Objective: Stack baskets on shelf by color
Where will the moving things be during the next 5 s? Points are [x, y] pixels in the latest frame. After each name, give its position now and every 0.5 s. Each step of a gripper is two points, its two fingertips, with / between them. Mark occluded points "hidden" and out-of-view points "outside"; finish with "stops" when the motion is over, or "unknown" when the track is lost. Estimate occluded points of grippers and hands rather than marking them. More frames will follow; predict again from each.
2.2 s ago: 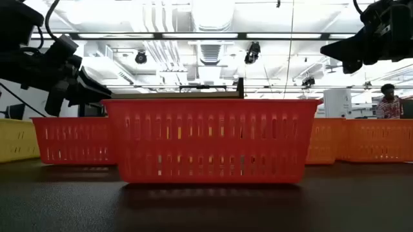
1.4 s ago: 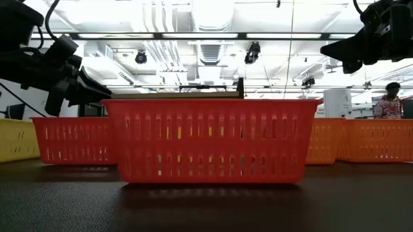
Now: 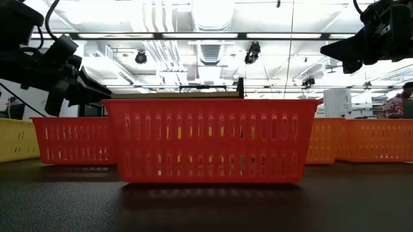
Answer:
left gripper: [113, 94]/[112, 97] [113, 94]/[112, 97] [113, 94]/[112, 97] [114, 78]/[114, 82] [117, 48]/[117, 54] [117, 31]/[119, 40] [117, 15]/[121, 25] [131, 24]/[134, 35] [134, 29]/[136, 38] stops
right gripper: [320, 48]/[321, 52] [320, 48]/[321, 52] [320, 48]/[321, 52] [320, 40]/[320, 44] [314, 29]/[314, 32] [299, 24]/[300, 28] [285, 20]/[285, 24] [261, 1]/[263, 6] [231, 29]/[234, 32] [217, 48]/[220, 52] [204, 66]/[208, 70]

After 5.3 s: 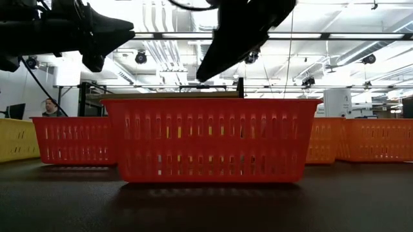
yellow plastic basket: [197, 138] [197, 138] [197, 138] [197, 138] [197, 138] hidden [203, 102] [206, 21] [211, 23] [213, 61] [214, 80]
left gripper: [134, 26]/[135, 34] [134, 26]/[135, 34] [134, 28]/[135, 35] [134, 28]/[135, 35] [134, 28]/[135, 35] [134, 28]/[135, 35] [134, 28]/[135, 35] [134, 26]/[136, 34] [130, 16]/[131, 23] [132, 19]/[132, 26] [132, 19]/[132, 26]
right gripper: [197, 77]/[201, 81] [174, 94]/[181, 98] [173, 105]/[182, 107] [178, 117]/[186, 118] [183, 129]/[191, 129] [187, 137]/[192, 136] [182, 94]/[187, 95] [190, 0]/[195, 0] [197, 17]/[201, 17] [199, 57]/[203, 57] [202, 80]/[206, 80]

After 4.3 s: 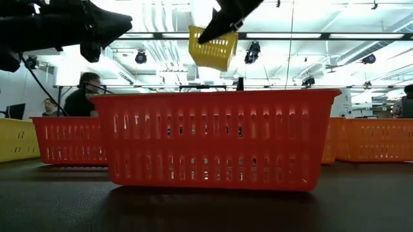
yellow plastic basket: [213, 49] [214, 79] stops
left gripper: [132, 19]/[132, 26] [132, 19]/[132, 26] [132, 19]/[132, 26] [132, 19]/[132, 26] [141, 25]/[141, 32] [158, 27]/[157, 36] [176, 19]/[177, 32] [153, 46]/[156, 51] [111, 88]/[117, 86] [96, 108]/[107, 105] [90, 119]/[105, 116]
right gripper: [198, 42]/[201, 43] [201, 79]/[205, 80] [204, 81]/[208, 81] [220, 47]/[224, 50] [255, 23]/[258, 27] [281, 5]/[283, 9] [298, 0]/[299, 2] [304, 0]/[305, 0] [304, 0]/[305, 0] [304, 0]/[305, 0] [310, 0]/[311, 1]

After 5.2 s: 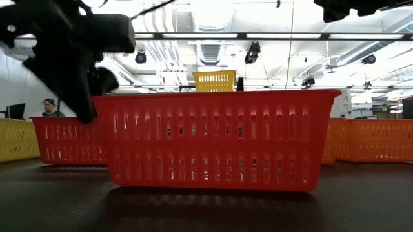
red plastic basket: [216, 139] [216, 139] [233, 139] [241, 139] stops
red plastic basket: [84, 140] [81, 132] [122, 73] [144, 47] [145, 51] [144, 62] [139, 79] [138, 82] stops
left gripper: [87, 122]/[104, 119] [95, 137]/[102, 133] [134, 59]/[139, 56] [153, 28]/[156, 26] [151, 44]/[154, 42] [148, 63]/[150, 62] [142, 80]/[145, 78] [142, 83]/[144, 81] [140, 85]/[143, 82] [146, 79]/[150, 75] [163, 76]/[166, 74]

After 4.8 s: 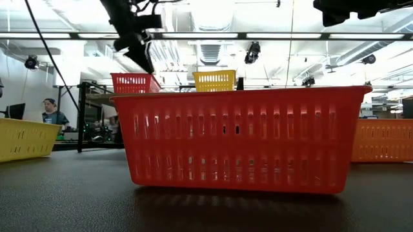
left gripper: [151, 74]/[154, 72] [180, 80]/[183, 78] [160, 89]/[163, 86] [159, 88]/[162, 86] [157, 85]/[159, 83] [164, 71]/[166, 69] [176, 37]/[179, 33] [180, 18]/[184, 14] [184, 27]/[188, 22] [204, 38]/[209, 31] [259, 49]/[264, 42]
right gripper: [313, 3]/[314, 7] [313, 3]/[314, 7] [313, 3]/[314, 7] [313, 3]/[314, 7] [313, 3]/[314, 7] [313, 3]/[314, 7] [313, 2]/[313, 7] [310, 2]/[311, 7] [305, 3]/[306, 8] [302, 6]/[303, 11] [301, 9]/[302, 14]

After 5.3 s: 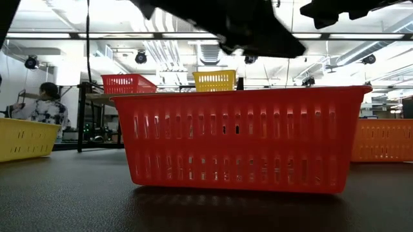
orange plastic basket: hidden hidden hidden hidden hidden hidden [286, 95] [259, 27] [229, 40] [199, 52] [175, 63]
left gripper: [299, 56]/[306, 49] [299, 73]/[307, 64] [308, 111]/[321, 99] [300, 123]/[310, 113] [294, 131]/[300, 126] [290, 135]/[295, 131] [294, 82]/[299, 77] [263, 0]/[267, 0] [232, 20]/[235, 19] [201, 40]/[204, 38] [176, 55]/[179, 53]

